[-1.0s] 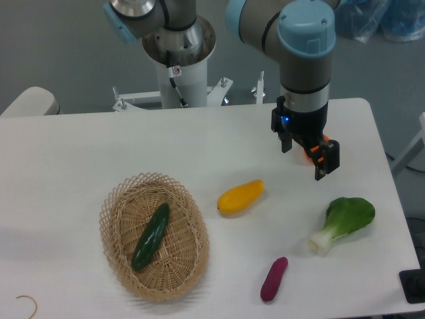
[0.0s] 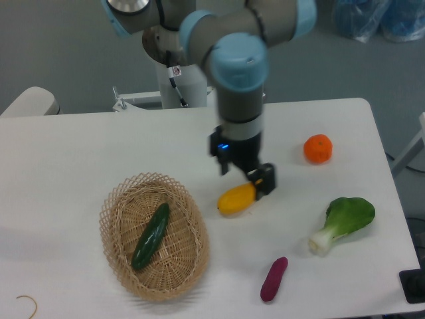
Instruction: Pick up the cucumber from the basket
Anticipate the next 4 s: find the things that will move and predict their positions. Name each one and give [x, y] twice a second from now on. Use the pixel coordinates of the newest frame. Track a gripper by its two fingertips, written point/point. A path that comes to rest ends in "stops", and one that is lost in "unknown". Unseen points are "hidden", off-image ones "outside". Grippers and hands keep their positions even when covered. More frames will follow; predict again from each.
green cucumber: [151, 237] [151, 237] [151, 237] [151, 237] [151, 237] [152, 237] [154, 239] [173, 237] [196, 232]
gripper: [259, 196]/[227, 173] [193, 215]/[158, 198] [176, 229]/[142, 216] [174, 237]/[142, 224] [171, 237]/[139, 224] [171, 236]/[143, 225] [164, 235]/[151, 230] [171, 240]/[159, 233] [246, 218]/[233, 210]

